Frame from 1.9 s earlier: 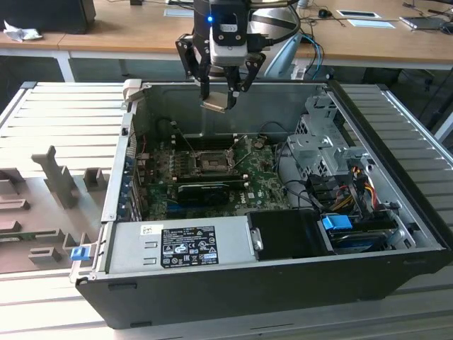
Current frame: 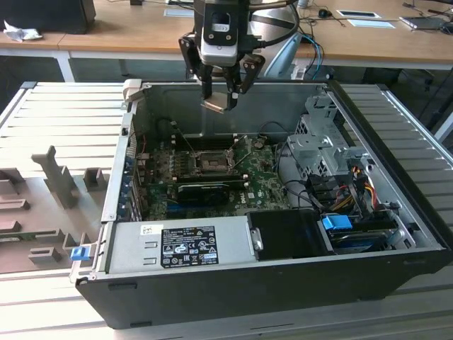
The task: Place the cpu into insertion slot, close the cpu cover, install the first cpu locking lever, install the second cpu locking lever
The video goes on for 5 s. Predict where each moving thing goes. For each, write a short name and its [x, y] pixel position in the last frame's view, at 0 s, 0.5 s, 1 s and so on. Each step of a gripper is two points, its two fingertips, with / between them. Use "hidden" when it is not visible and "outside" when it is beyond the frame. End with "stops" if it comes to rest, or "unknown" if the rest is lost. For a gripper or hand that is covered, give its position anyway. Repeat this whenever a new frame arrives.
gripper: [231, 115]/[210, 106] [231, 115]/[210, 106] [231, 116]/[211, 106] [231, 117]/[212, 107] [231, 119]/[213, 108] [231, 121]/[213, 110] [231, 121]/[213, 110] [231, 122]/[214, 110] stops

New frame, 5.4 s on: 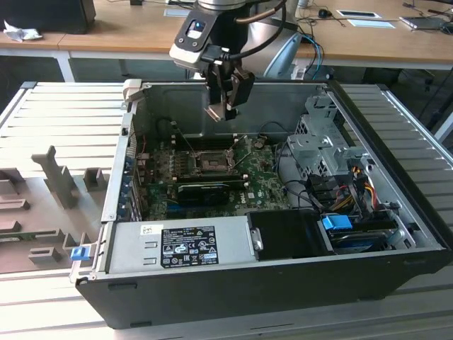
square silver CPU chip: [222, 110] [223, 111] [223, 112] [223, 113] [224, 113] [224, 114] [224, 115] [224, 116] [223, 118] [223, 120] [223, 123]
gripper: [230, 126]/[218, 113] [230, 127]/[219, 113] [229, 128]/[220, 113] [229, 128]/[220, 113] [229, 129]/[221, 114] [228, 129]/[221, 114] [228, 130]/[222, 115] [227, 132]/[222, 116] [227, 134]/[223, 118] [227, 137]/[223, 121] [226, 139]/[223, 123]

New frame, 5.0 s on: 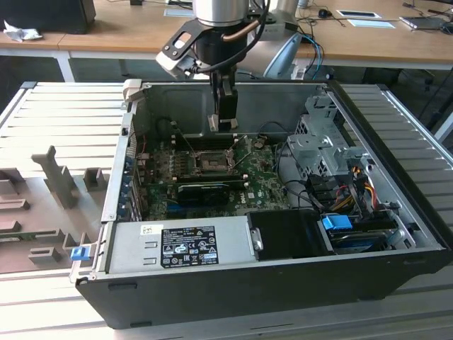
square silver CPU chip: [223, 123] [223, 124] [223, 125] [223, 125] [223, 128] [222, 131] [222, 133] [222, 136] [222, 138] [222, 140] [221, 143]
gripper: [226, 139]/[223, 123] [226, 140]/[222, 124] [226, 141]/[222, 125] [226, 141]/[222, 126] [226, 144]/[222, 128] [226, 147]/[222, 132] [226, 150]/[222, 135] [225, 152]/[222, 136] [225, 154]/[222, 139] [225, 156]/[222, 140] [225, 160]/[221, 144]

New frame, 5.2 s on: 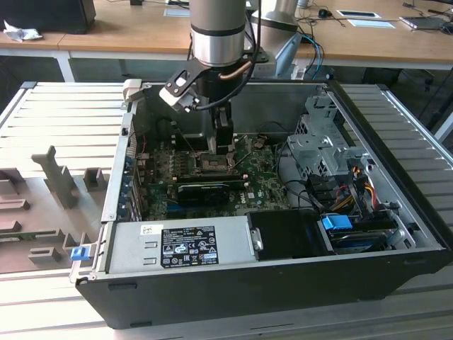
square silver CPU chip: [221, 145] [221, 148] [220, 149] [219, 151] [218, 154] [217, 157] [216, 159] [215, 159] stops
gripper: [225, 162]/[222, 146] [224, 164]/[222, 148] [223, 165]/[221, 150] [222, 167]/[220, 151] [222, 170]/[220, 154] [221, 173]/[219, 158] [218, 173]/[216, 158] [217, 175]/[215, 160] stops

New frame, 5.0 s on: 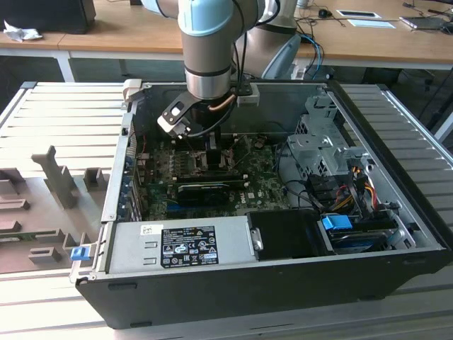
gripper: [216, 176]/[214, 162] [216, 177]/[214, 162] [216, 177]/[214, 162] [216, 177]/[214, 158] [216, 176]/[214, 158] [216, 176]/[214, 157] [216, 174]/[214, 155] [217, 172]/[214, 153] [217, 173]/[214, 155] [216, 169]/[215, 161] [216, 165]/[216, 165]

